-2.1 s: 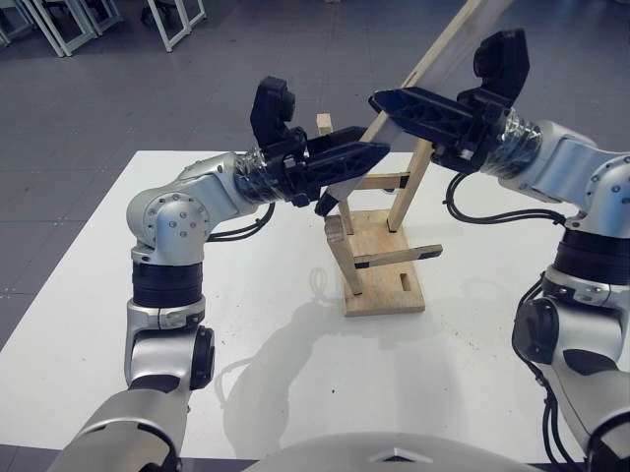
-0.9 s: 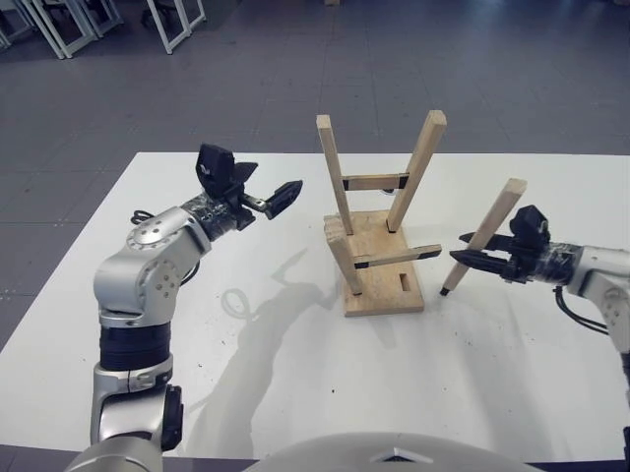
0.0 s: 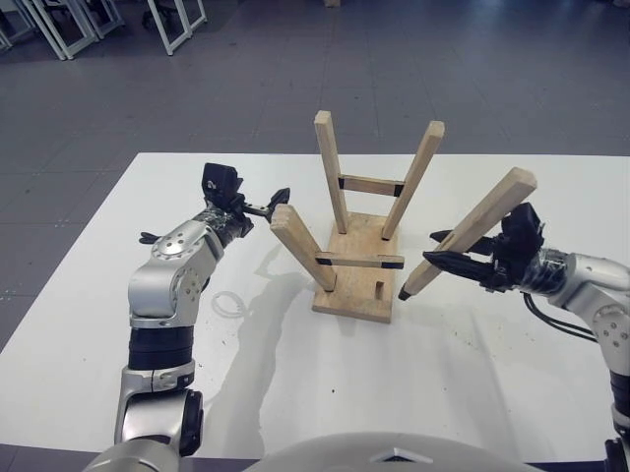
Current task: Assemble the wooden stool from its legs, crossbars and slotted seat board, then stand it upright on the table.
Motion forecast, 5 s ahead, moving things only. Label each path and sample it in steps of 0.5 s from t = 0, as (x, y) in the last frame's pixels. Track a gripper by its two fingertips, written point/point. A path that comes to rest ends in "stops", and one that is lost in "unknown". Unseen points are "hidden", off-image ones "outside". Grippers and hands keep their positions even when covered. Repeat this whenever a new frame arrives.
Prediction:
wooden stool frame: (358, 228) (358, 228) (358, 228) (356, 228) (354, 229) (352, 229) (355, 217) (359, 210) stops
wooden stool leg: (467, 234) (454, 252) (437, 259) (430, 258) (421, 257) (411, 257) (403, 241) (400, 232) (401, 230) (398, 226) (398, 225)
left gripper: (289, 189)/(243, 178) (292, 193)/(247, 182) (294, 194)/(250, 183) (296, 195)/(252, 184) (298, 197)/(254, 186) (300, 198)/(256, 187) (269, 66)/(220, 63) (297, 69)/(255, 66) (369, 184)/(343, 177) (391, 204)/(368, 196) (393, 66)/(359, 71)
right gripper: (422, 254)/(430, 235) (408, 267)/(415, 244) (397, 275)/(403, 251) (392, 276)/(398, 251) (385, 277)/(392, 252) (378, 279)/(385, 253) (372, 260)/(385, 238) (371, 248)/(386, 229) stops

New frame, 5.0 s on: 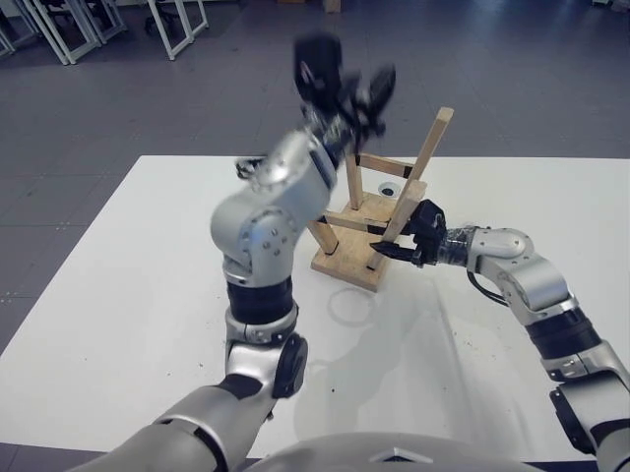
wooden stool frame: (357, 206) (358, 210) (362, 209) (372, 218) (383, 226) (383, 229) (351, 216) (349, 217) (346, 217) (349, 213) (360, 213)
wooden stool leg: (398, 225) (395, 231) (408, 232) (424, 242) (440, 251) (442, 255) (398, 240) (397, 240) (397, 241) (402, 236) (410, 235)
left gripper: (393, 66)/(359, 71) (388, 199)/(366, 199) outside outside outside (307, 189)/(290, 180) (227, 16)/(196, 16) (382, 105)/(359, 107) (376, 182)/(361, 182) (333, 88)/(316, 89) (307, 218)/(293, 209)
right gripper: (369, 244)/(384, 225) (369, 252)/(380, 232) (381, 254)/(396, 232) (395, 264)/(408, 241) (410, 274)/(421, 250) (411, 278)/(423, 253) (371, 260)/(388, 240) (369, 260)/(386, 240) (370, 263)/(386, 241) (374, 259)/(390, 236) (384, 258)/(399, 236)

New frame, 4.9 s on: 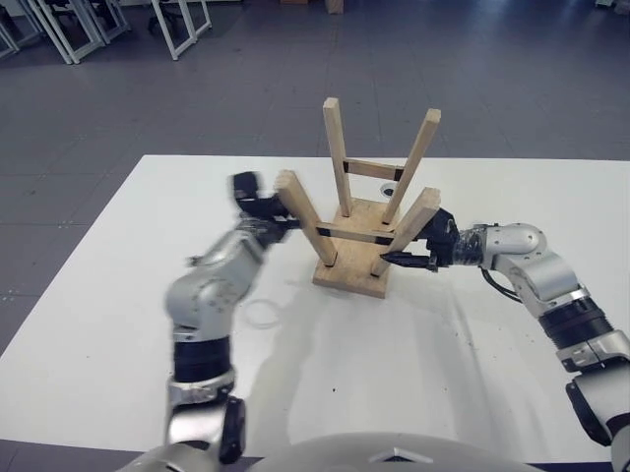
wooden stool frame: (356, 211) (377, 217) (363, 213) (366, 211) (366, 211) (368, 210) (370, 210) (373, 210) (375, 208) (376, 210) (372, 216)
wooden stool leg: (407, 233) (426, 241) (384, 242) (375, 240) (377, 240) (379, 239) (378, 239) (376, 239) (374, 239) (383, 239) (421, 239)
left gripper: (308, 206)/(294, 195) (302, 270)/(287, 265) (292, 270)/(279, 264) (299, 263)/(286, 258) (305, 264)/(293, 258) (330, 259)/(319, 252) (338, 261)/(327, 253) (343, 263)/(332, 255) (321, 251)/(310, 244) (271, 200)/(256, 196) (243, 163)/(225, 155)
right gripper: (380, 256)/(396, 234) (399, 265)/(412, 242) (359, 265)/(380, 247) (365, 287)/(394, 252) (393, 260)/(424, 223) (357, 127)/(400, 112) (338, 117)/(379, 108) (324, 137)/(360, 132) (378, 123)/(413, 116) (372, 236)/(398, 216) (329, 223)/(359, 201)

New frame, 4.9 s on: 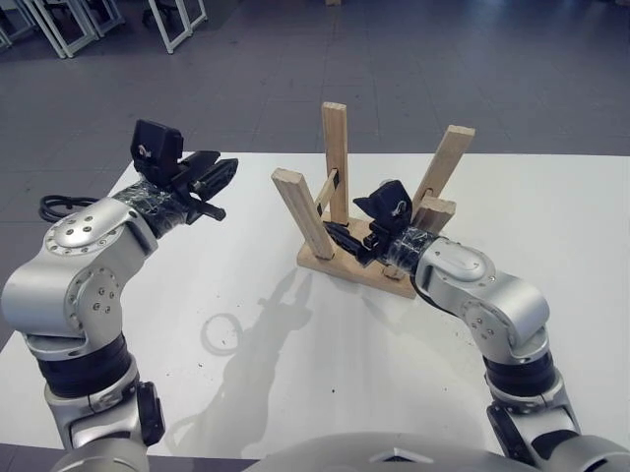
wooden stool frame: (372, 216) (373, 216) (375, 215) (376, 214) (374, 245) (370, 275) (366, 271) (368, 270) (368, 270) (368, 269) (367, 263)
wooden stool leg: (420, 239) (425, 237) (430, 236) (434, 234) (445, 261) (452, 275) (427, 227) (423, 227) (424, 227) (424, 226) (424, 237)
left gripper: (237, 159)/(219, 152) (264, 176)/(248, 163) (290, 192)/(276, 174) (317, 208)/(304, 185) (309, 235)/(296, 210) (301, 243)/(288, 220) (315, 159)/(304, 179) (266, 160)/(259, 176) (282, 217)/(275, 218) (298, 273)/(291, 259) (307, 285)/(298, 272)
right gripper: (323, 222)/(353, 201) (354, 228)/(379, 201) (386, 235)/(405, 201) (417, 241)/(431, 202) (420, 258)/(421, 235) (418, 255)/(414, 242) (406, 179)/(402, 200) (434, 182)/(438, 203) (430, 236)/(436, 239) (425, 291)/(433, 275) (424, 301)/(436, 285)

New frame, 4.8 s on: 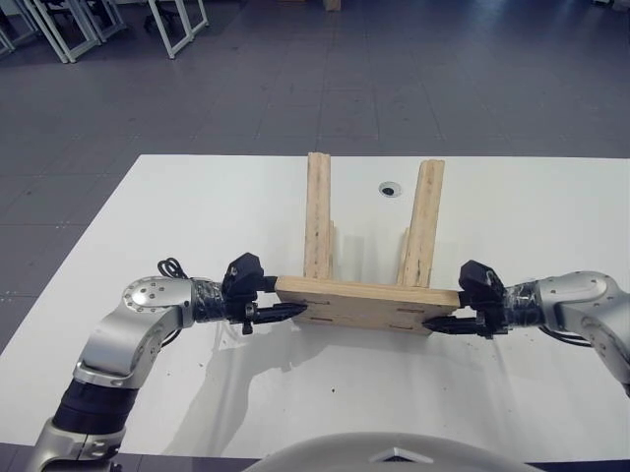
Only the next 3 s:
wooden stool frame: (368, 268) (365, 255) (362, 241) (361, 236) stops
wooden stool leg: (424, 226) (424, 252) (423, 278) (422, 288) stops
left gripper: (307, 307)/(300, 284) (307, 252)/(295, 253) (306, 198)/(290, 222) (288, 170)/(281, 206) (268, 170)/(255, 193) (262, 187)/(229, 182) (260, 197)/(228, 184)
right gripper: (422, 324)/(432, 297) (427, 268)/(441, 266) (431, 212)/(450, 235) (449, 186)/(459, 230) (462, 180)/(466, 215) (465, 189)/(483, 189) (474, 209)/(502, 201)

